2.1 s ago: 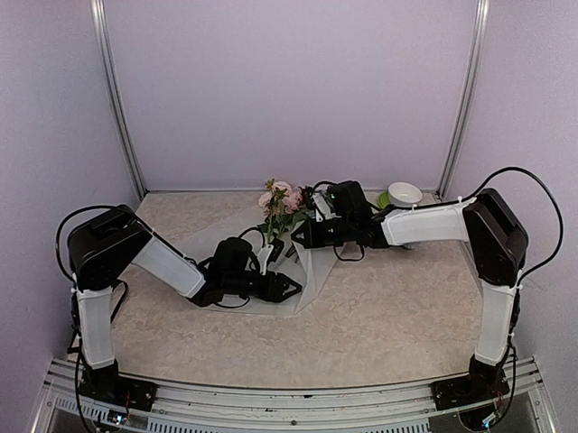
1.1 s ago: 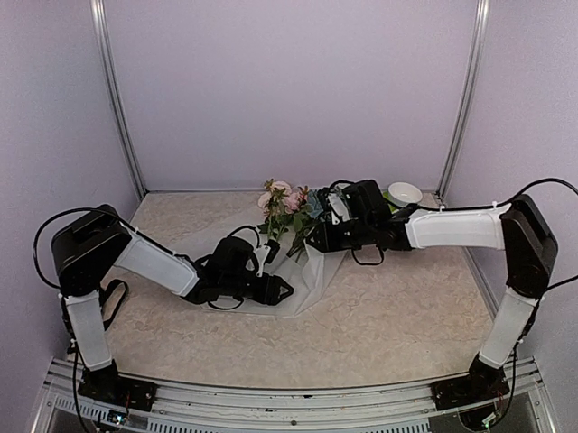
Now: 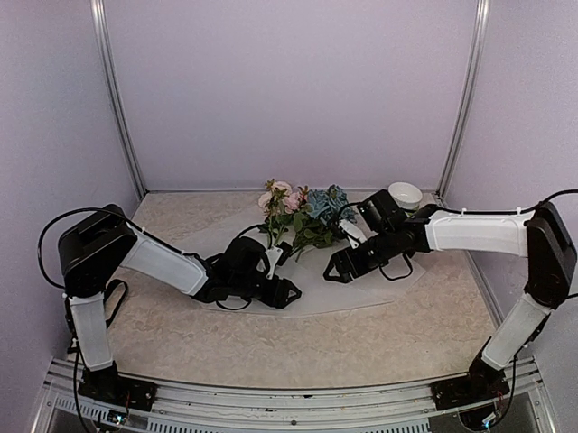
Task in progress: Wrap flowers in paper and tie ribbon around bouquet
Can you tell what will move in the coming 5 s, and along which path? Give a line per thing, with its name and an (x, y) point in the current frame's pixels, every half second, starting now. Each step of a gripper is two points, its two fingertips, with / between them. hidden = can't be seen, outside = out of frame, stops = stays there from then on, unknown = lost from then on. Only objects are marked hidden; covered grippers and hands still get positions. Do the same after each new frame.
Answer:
white wrapping paper: (294, 261) (294, 261) (294, 262) (297, 267) (299, 271) (300, 274) stops
robot's left gripper: (285, 288)/(300, 295) (284, 290)/(299, 297) (283, 271)/(302, 282) (238, 284)/(263, 296) (273, 325)/(273, 325) (292, 328)/(292, 328) (278, 322)/(287, 338) (256, 306)/(270, 319) (249, 313)/(265, 325) (222, 322)/(243, 326) (198, 332)/(220, 334)
robot's right gripper: (326, 276)/(343, 268) (327, 291)/(343, 284) (336, 302)/(337, 302) (343, 309)/(343, 309) (348, 320)/(354, 318) (345, 321)/(353, 315) (347, 315)/(348, 315) (347, 308)/(347, 308) (348, 308)/(348, 308) (346, 308)/(346, 308) (345, 304)/(345, 304)

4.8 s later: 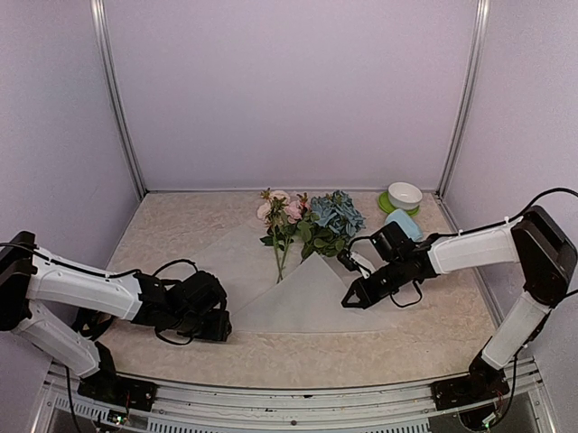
robot's left gripper: (208, 329)/(230, 330) (218, 323)/(241, 329) (287, 297)/(304, 304) (291, 303)/(306, 310) (293, 303)/(309, 310) (294, 303)/(310, 310) (294, 303)/(310, 310) (322, 290)/(339, 304) (324, 306)/(335, 328) stops
robot's right gripper: (344, 304)/(344, 304) (345, 307)/(345, 307) (343, 303)/(346, 301) (381, 295)/(394, 294) (388, 325)/(405, 325) (386, 325)/(404, 327) (381, 328)/(386, 328) (382, 327)/(382, 327) (384, 324)/(392, 324) (382, 329)/(404, 329) (378, 328)/(391, 330)

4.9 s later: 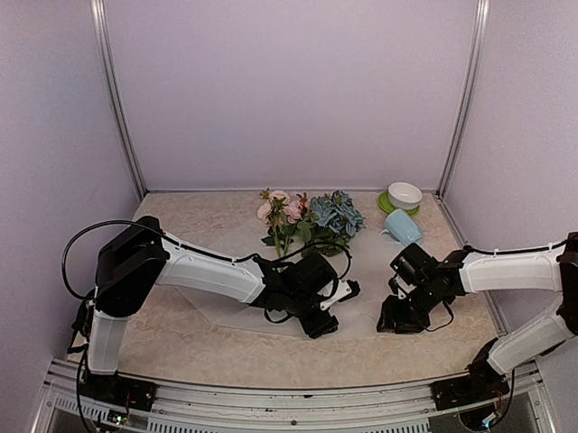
robot's left gripper: (324, 310)/(335, 331) (324, 310)/(335, 330) (322, 305)/(334, 324) (322, 301)/(335, 317) (321, 300)/(333, 312) stops
robot's right gripper: (377, 329)/(395, 331) (381, 324)/(381, 324) (375, 304)/(375, 304) (351, 284)/(352, 284) (327, 278)/(327, 278) (343, 285)/(350, 285) (374, 334)/(397, 340) (366, 320)/(384, 331) (355, 304)/(381, 323) (367, 312)/(380, 323) (371, 313)/(387, 328)

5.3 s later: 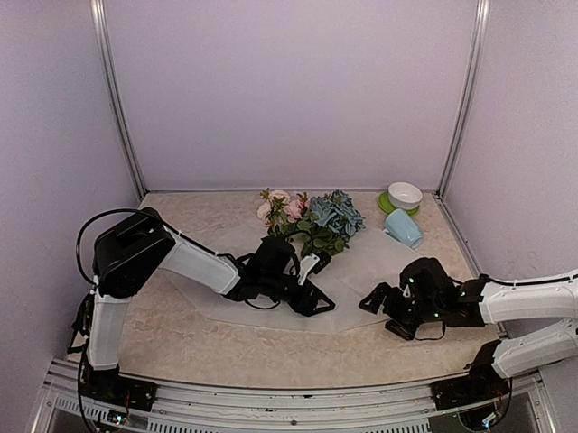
white wrapping paper: (296, 274) (296, 274) (296, 274) (296, 274) (295, 274) (289, 271) (276, 267) (271, 267) (267, 267) stops
blue hydrangea bunch: (331, 224) (331, 224) (331, 224) (331, 224) (331, 224) (331, 223) (327, 222) (317, 224) (310, 226) (310, 226) hidden
robot's left gripper: (320, 300)/(331, 309) (320, 300)/(331, 309) (320, 300)/(331, 309) (320, 300)/(331, 309) (319, 300)/(330, 309) (320, 297)/(332, 305) (322, 295)/(334, 303) (316, 295)/(326, 301) (299, 299)/(309, 302) (293, 277)/(304, 279) (239, 301)/(254, 300)
robot's right gripper: (360, 304)/(386, 325) (369, 308)/(384, 319) (369, 309)/(387, 321) (364, 310)/(383, 321) (378, 315)/(381, 317) (371, 297)/(372, 297) (333, 274)/(333, 274) (294, 279)/(294, 278) (292, 276)/(292, 276) (293, 275)/(293, 275) (281, 276)/(281, 276)

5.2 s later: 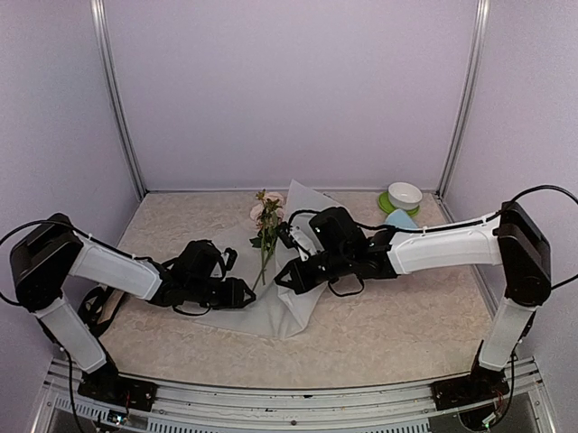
white wrapping paper: (263, 268) (261, 269) (259, 270) (259, 270) (259, 271) (259, 272) (259, 272) (259, 272) (259, 272) (261, 277) (264, 281)
robot's left gripper: (240, 299)/(255, 298) (248, 294)/(262, 292) (225, 255)/(247, 249) (246, 258)/(258, 252) (264, 264)/(264, 264) (260, 270)/(260, 270) (259, 273)/(259, 273) (259, 275)/(259, 275) (259, 276)/(259, 276) (266, 283)/(266, 283) (286, 287)/(286, 287)
robot's right gripper: (276, 282)/(276, 282) (258, 290)/(258, 290) (263, 303)/(263, 303) (262, 302)/(262, 302) (263, 307)/(267, 304) (274, 302)/(282, 293) (295, 333)/(297, 331) (322, 297)/(338, 293) (316, 273)/(326, 275) (321, 274)/(321, 274) (343, 271)/(348, 272)

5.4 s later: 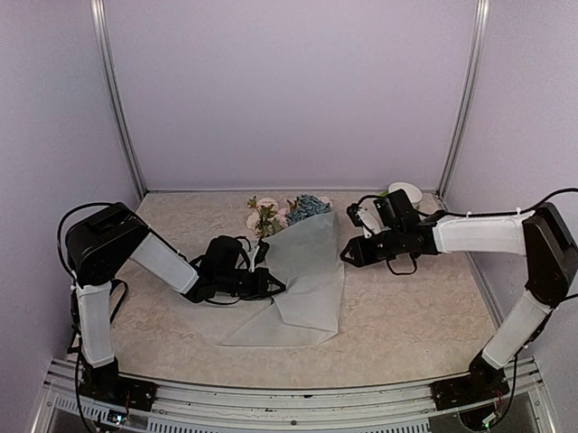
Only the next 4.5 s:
robot's left gripper: (284, 289)/(284, 289) (283, 289)/(283, 289) (283, 289)/(283, 289) (283, 289)/(283, 289) (282, 289)/(282, 289) (282, 289)/(282, 289) (260, 254)/(276, 251) (237, 333)/(260, 324) (245, 349)/(266, 332) (223, 352)/(238, 328)
robot's right gripper: (341, 258)/(350, 256) (321, 318)/(321, 318) (335, 329)/(335, 329) (305, 321)/(305, 321) (304, 353)/(304, 353) (287, 297)/(287, 297) (289, 315)/(290, 315) (291, 317)/(291, 317) (291, 315)/(291, 315) (287, 320)/(287, 319)

